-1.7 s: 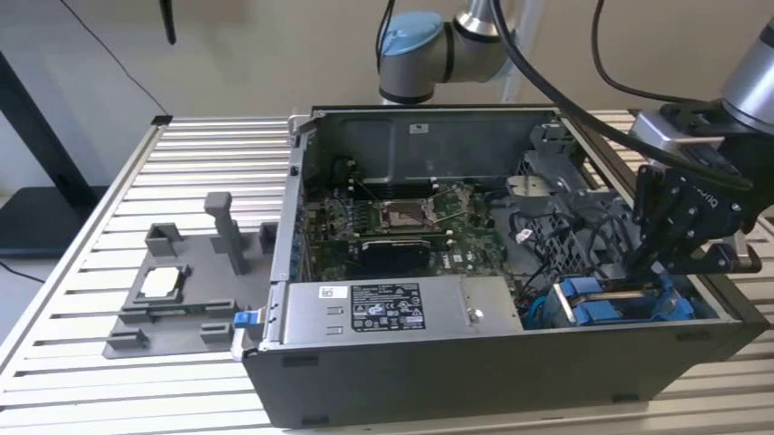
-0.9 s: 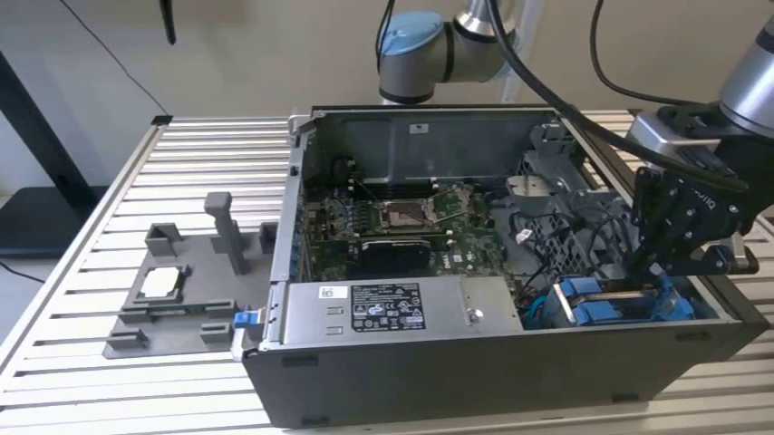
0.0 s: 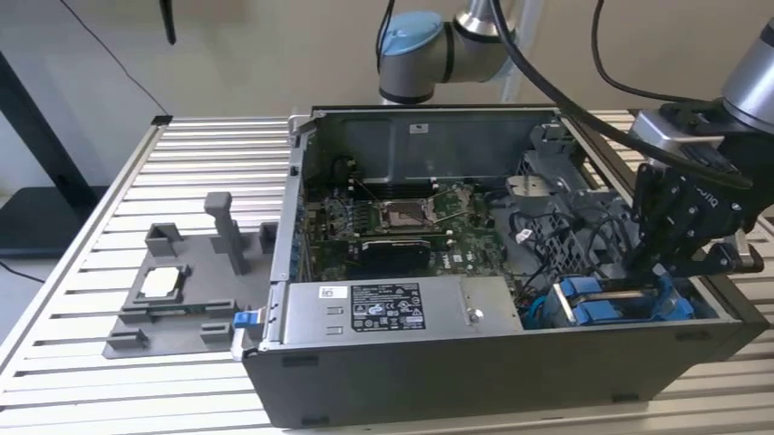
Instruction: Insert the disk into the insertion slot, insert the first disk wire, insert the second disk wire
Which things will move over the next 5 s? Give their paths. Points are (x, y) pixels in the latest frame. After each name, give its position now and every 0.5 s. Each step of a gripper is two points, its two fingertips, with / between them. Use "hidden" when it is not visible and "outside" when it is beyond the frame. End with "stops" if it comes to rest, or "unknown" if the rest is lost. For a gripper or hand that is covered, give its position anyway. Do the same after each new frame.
gripper: (632, 267)/(641, 280) (641, 255)/(650, 268) (650, 243)/(659, 257) (656, 235)/(666, 249) (656, 235)/(666, 248) (654, 232)/(664, 245) (649, 226)/(659, 239) (644, 220)/(654, 233) (640, 214)/(648, 226) (636, 209)/(644, 221) (628, 209)/(637, 221)

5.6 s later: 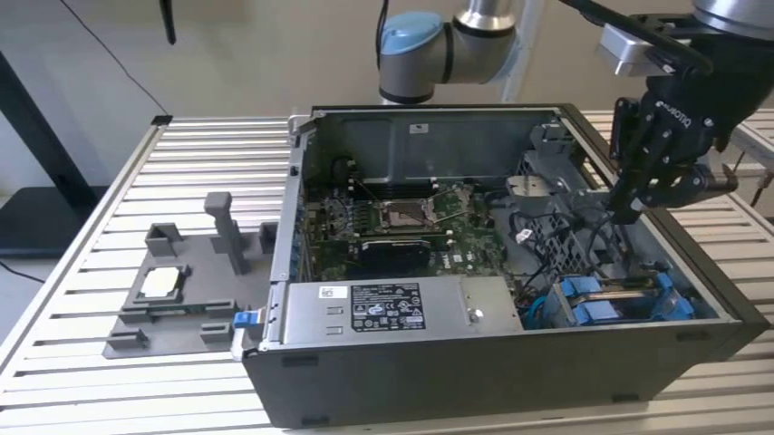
gripper: (614, 210)/(622, 221) (598, 210)/(606, 222) (588, 210)/(596, 222) (589, 210)/(597, 222) (584, 210)/(591, 223) (576, 213)/(583, 225) (573, 216)/(580, 228) (569, 217)/(577, 229) stops

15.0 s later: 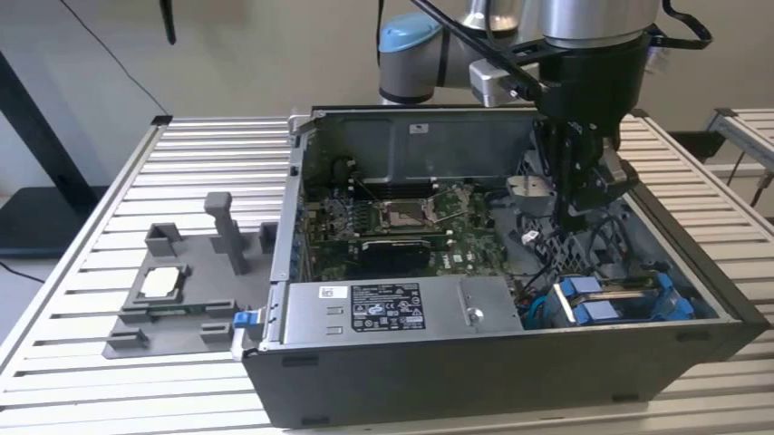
black disk wire with connector: (560, 236) (560, 236) (561, 236) (565, 242) (569, 247) (573, 251) (577, 254) (581, 258) (584, 260) stops
gripper: (566, 223)/(570, 228) (567, 224)/(569, 227) (567, 226)/(570, 229) (569, 232)/(572, 236) (576, 238)/(579, 242) (584, 244)/(587, 248) (590, 249)/(593, 253) (594, 252)/(597, 257) stops

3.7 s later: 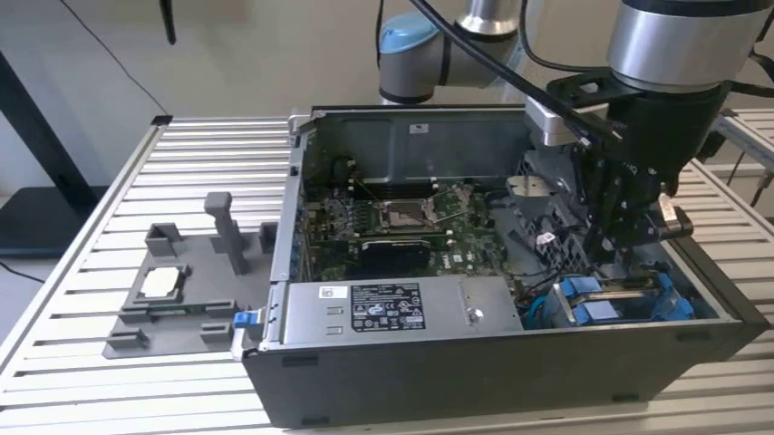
gripper: (595, 253)/(598, 258) (597, 255)/(601, 260) (599, 256)/(602, 260) (600, 255)/(603, 260) (601, 259)/(604, 264) (603, 262)/(606, 267) (604, 266)/(607, 270) (608, 267)/(611, 272) stops

